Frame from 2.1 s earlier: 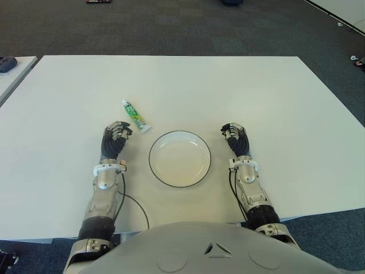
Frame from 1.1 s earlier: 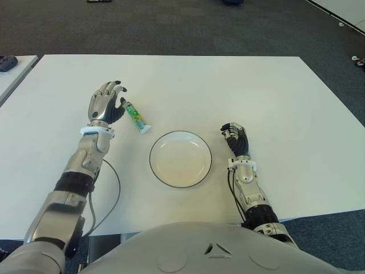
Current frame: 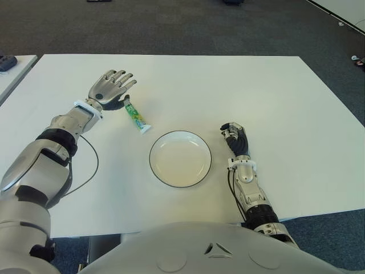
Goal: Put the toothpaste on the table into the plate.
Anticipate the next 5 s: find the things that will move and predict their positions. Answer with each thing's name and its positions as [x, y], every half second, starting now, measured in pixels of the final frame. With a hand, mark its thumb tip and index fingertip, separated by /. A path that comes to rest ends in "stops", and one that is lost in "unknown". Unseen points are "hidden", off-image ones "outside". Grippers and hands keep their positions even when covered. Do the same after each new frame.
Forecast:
green toothpaste tube: [136, 117] [136, 117] [136, 117] [136, 117] [137, 117] [139, 114] [141, 107] stops
left robot hand: [127, 96]/[136, 82] [128, 109]/[140, 96] [127, 113]/[140, 106] [127, 115]/[138, 113] [128, 117]/[138, 116] [129, 118]/[140, 117] [131, 118]/[143, 111] [134, 120]/[145, 108] [140, 114]/[149, 100] [142, 108]/[148, 95] [144, 103]/[147, 90]

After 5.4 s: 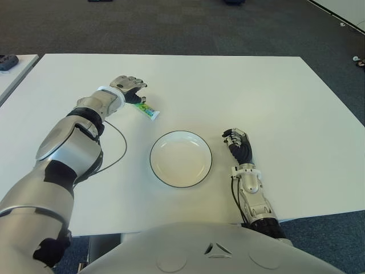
green toothpaste tube: [142, 106] [142, 106] [141, 107] [140, 109] [139, 110] [135, 113] [134, 115] [131, 118] [126, 122] [123, 125] [123, 126]
left robot hand: [145, 99]/[147, 86] [143, 103]/[147, 92] [143, 111]/[148, 100] [143, 119]/[149, 109] [143, 123]/[149, 113] [139, 127]/[147, 116] [136, 130]/[145, 118] [135, 123]/[141, 119] [133, 120]/[137, 119] stops

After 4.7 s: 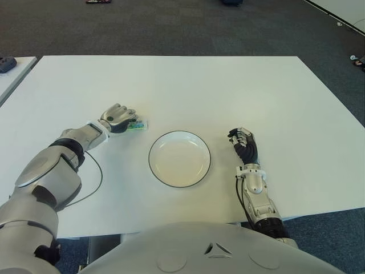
left robot hand: [133, 120]/[137, 117] [133, 120]/[137, 116] [129, 114]/[132, 112] [124, 106]/[128, 104] [123, 102]/[127, 96] [122, 98]/[126, 87] [122, 104]/[127, 92] [123, 116]/[129, 106] [123, 126]/[131, 115] [123, 132]/[131, 120] [123, 133]/[130, 121]

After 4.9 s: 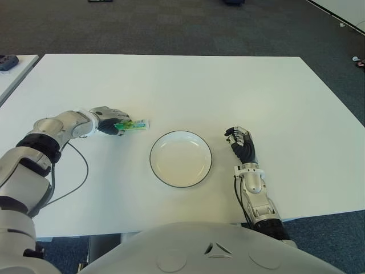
green toothpaste tube: [123, 126] [122, 127] [125, 125] [125, 122] [124, 120] [123, 119] [120, 118] [119, 118] [119, 118] [120, 117] [127, 101]
left robot hand: [123, 133]/[131, 120] [124, 134]/[130, 121] [128, 132]/[134, 119] [130, 128]/[133, 115] [129, 125]/[134, 114] [128, 123]/[135, 114] [125, 121]/[133, 113] [125, 121]/[133, 113] [125, 120]/[133, 113] [125, 119]/[132, 112] [136, 103]/[143, 96]

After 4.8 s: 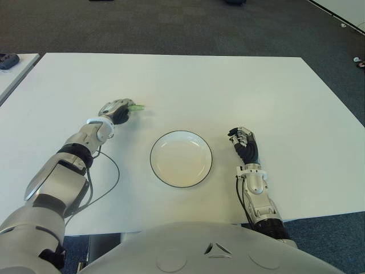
green toothpaste tube: [119, 109] [141, 88] [159, 89] [178, 111] [188, 129] [184, 143] [182, 154] [180, 158] [178, 161] [182, 164] [182, 164]
white plate with dark rim: [180, 159] [180, 159] [180, 159] [180, 159] [180, 159] [180, 159] [180, 159] [176, 162] stops
left robot hand: [129, 111]/[135, 104] [147, 92]/[155, 83] [162, 94]/[172, 84] [178, 115]/[190, 106] [186, 133]/[199, 126] [183, 145]/[193, 142] [180, 154]/[190, 154] [177, 158]/[190, 154] [175, 167]/[196, 149] [178, 172]/[198, 146] [180, 159]/[198, 130]

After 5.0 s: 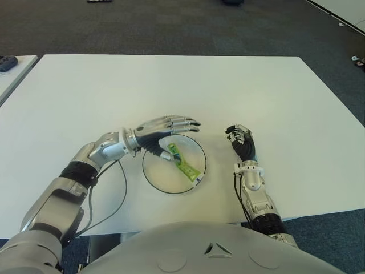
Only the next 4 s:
left robot hand: [180, 159]/[198, 130] [165, 112]/[157, 89] [146, 104]/[137, 91] [130, 110]/[130, 102] [121, 117]/[126, 112] [130, 123]/[135, 120] [138, 128]/[143, 126] [141, 130]/[145, 127] [140, 132]/[144, 127]

